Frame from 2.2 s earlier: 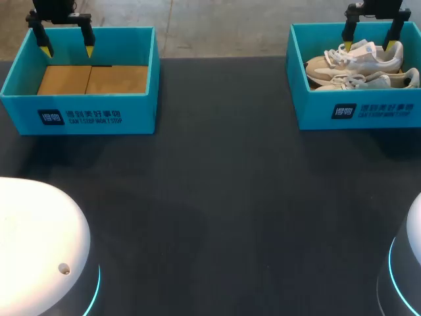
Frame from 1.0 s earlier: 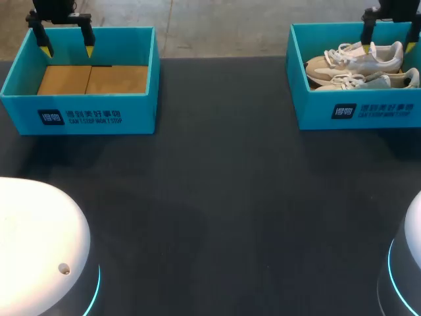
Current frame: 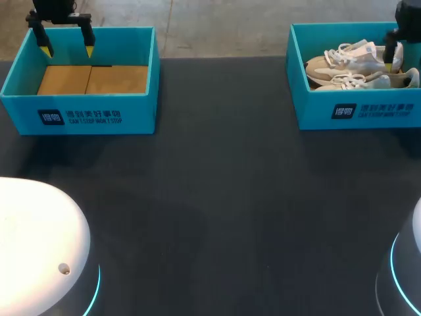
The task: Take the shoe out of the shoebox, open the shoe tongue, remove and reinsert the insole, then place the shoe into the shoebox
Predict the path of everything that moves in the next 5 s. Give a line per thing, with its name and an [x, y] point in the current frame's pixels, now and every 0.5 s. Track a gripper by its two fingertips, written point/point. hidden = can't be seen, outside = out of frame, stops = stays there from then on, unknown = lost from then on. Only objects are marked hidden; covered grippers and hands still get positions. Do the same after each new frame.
white sneaker: [364, 91] [364, 91] [364, 91] [364, 91] [364, 91] [364, 91] [364, 91] [364, 91] [365, 86] [366, 81] [370, 67]
robot's right gripper: [389, 70]/[419, 68] [397, 76]/outside [401, 79]/outside [401, 79]/outside [401, 82]/outside [402, 86]/outside [404, 90]/[419, 89] [407, 91]/[418, 90] [409, 88]/[415, 88] [415, 79]/[420, 78] outside

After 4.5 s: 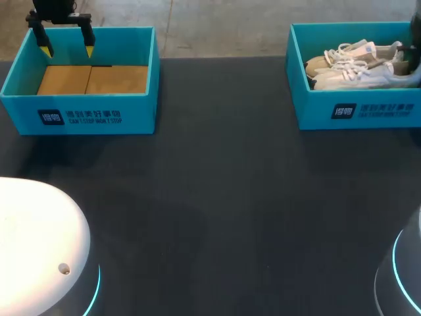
white sneaker: [366, 81] [370, 67] [374, 53] [378, 39] [353, 62] [328, 85] [318, 93] [313, 99] [289, 126] [256, 165] [231, 196]
robot's right gripper: [415, 79]/[420, 78] outside outside outside [418, 43]/outside [388, 79]/[396, 79] [382, 92]/[389, 93] [382, 93]/[390, 93] [353, 126]/[360, 127] [321, 169]/[328, 170] [295, 198]/[302, 199]

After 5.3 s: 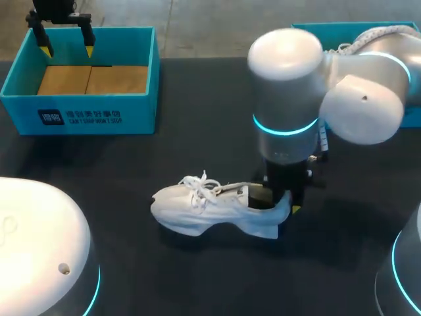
white sneaker: [220, 209] [207, 224] [200, 225] [194, 226] stops
robot's right gripper: [286, 208]/[293, 209] [273, 221]/[279, 221] [263, 223]/[269, 224] [256, 222]/[262, 222] [251, 222]/[261, 221] [237, 222]/[272, 219] [242, 207]/[280, 209] [256, 201]/[296, 205] [267, 198]/[306, 192] [284, 203]/[316, 188] [294, 201]/[322, 189]

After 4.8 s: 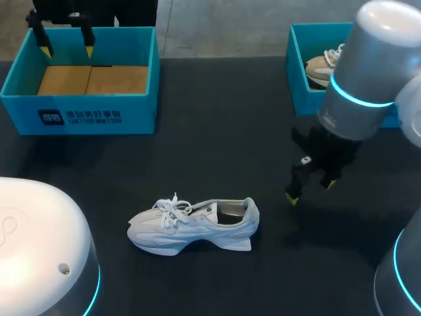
robot's right gripper: [293, 202]/[322, 188] [299, 203]/[319, 186] [312, 208]/[317, 184] [312, 210]/[315, 183] [308, 229]/[311, 197] [309, 233]/[310, 200] [305, 237]/[306, 204] [307, 238]/[307, 206] [295, 242]/[295, 210] [267, 245]/[269, 213] [251, 243]/[254, 212]

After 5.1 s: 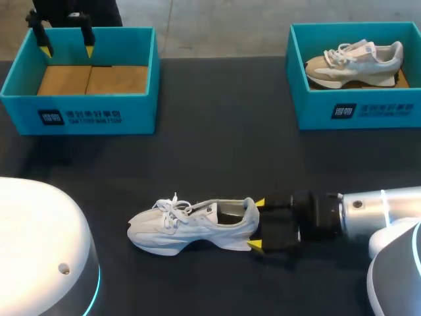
robot's left gripper: [54, 55]/[88, 54] [54, 55]/[88, 54] [54, 55]/[88, 54] [54, 55]/[88, 54] [54, 55]/[88, 54] [54, 55]/[88, 54] [54, 55]/[88, 54] [67, 58]/[102, 55] [96, 75]/[132, 73] [129, 96]/[166, 99] [143, 114]/[179, 120]
robot's right gripper: [249, 243]/[252, 212] [245, 242]/[248, 210] [239, 241]/[242, 209] [234, 242]/[236, 210] [230, 242]/[231, 210] [229, 240]/[229, 213] stops

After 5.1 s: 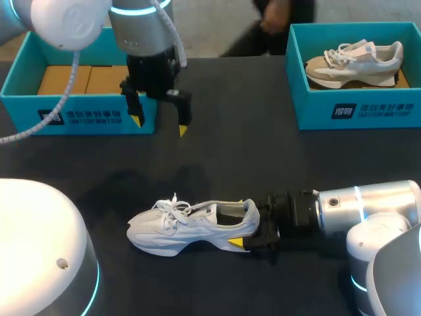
robot's left gripper: [144, 122]/[180, 129] [146, 139]/[183, 147] [155, 153]/[195, 158] [170, 183]/[211, 188] [182, 186]/[221, 192] [183, 196]/[221, 204] [179, 205]/[216, 214] [180, 206]/[216, 216] [176, 206]/[211, 218] [174, 204]/[202, 211] [182, 205]/[197, 208]

